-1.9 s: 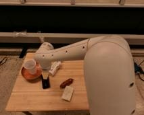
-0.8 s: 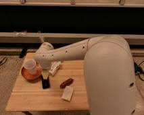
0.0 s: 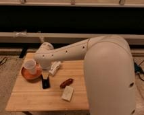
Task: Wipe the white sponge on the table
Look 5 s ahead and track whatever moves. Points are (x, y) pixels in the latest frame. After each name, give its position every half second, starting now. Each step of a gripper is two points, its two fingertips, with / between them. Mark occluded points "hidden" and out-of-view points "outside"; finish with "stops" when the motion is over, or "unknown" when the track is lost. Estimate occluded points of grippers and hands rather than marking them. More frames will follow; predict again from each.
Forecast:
robot's right gripper: (45, 79)/(46, 66) (45, 79)/(46, 66) (49, 80)/(49, 67) (60, 87)/(61, 73) (60, 94)/(67, 80) (65, 96)/(75, 86) (68, 94)/(79, 86) (65, 89)/(76, 81) (63, 89)/(73, 81) (62, 89)/(71, 82) (61, 91)/(71, 83)

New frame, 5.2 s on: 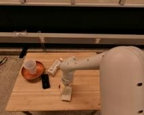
white sponge: (67, 94) (67, 94) (67, 94) (67, 95) (70, 95) (78, 94) (84, 89) (81, 84) (80, 84) (76, 83) (71, 82)
robot's right gripper: (61, 92)/(71, 84) (61, 94)/(71, 86) (62, 95)/(71, 86) (64, 93)/(69, 89) (70, 90)/(70, 89) (80, 89)/(80, 88) (85, 84)/(86, 83) (81, 79)/(82, 78) (80, 78)/(81, 78) (73, 77)/(74, 76) (70, 76)/(71, 76)

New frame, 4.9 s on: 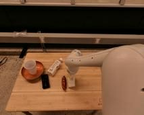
white sponge: (72, 81) (68, 85) (72, 89) (79, 91) (85, 87) (85, 84) (84, 81) (82, 80) (82, 79) (73, 76) (62, 74)
dark red pepper: (64, 83) (62, 84) (62, 84) (62, 84) (62, 84) (62, 84) (62, 84) (62, 84) (62, 84) (62, 84) (60, 84)
robot's right gripper: (71, 76)/(72, 75) (68, 80)/(69, 79) (72, 83)/(73, 82) (80, 85)/(81, 84) (86, 81)/(87, 80) (85, 77)/(86, 77) (84, 76)/(84, 76) (81, 75)/(82, 75) (81, 75)/(81, 74) (71, 72)/(72, 71) (59, 71)/(60, 70)

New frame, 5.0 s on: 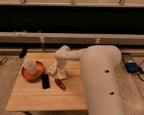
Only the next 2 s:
white sponge: (62, 74) (62, 76) (62, 77) (64, 79) (65, 80)
robot's right gripper: (59, 71)/(60, 70) (58, 73)/(60, 68) (58, 78)/(63, 67) (62, 80)/(68, 68) (65, 79)/(72, 67)

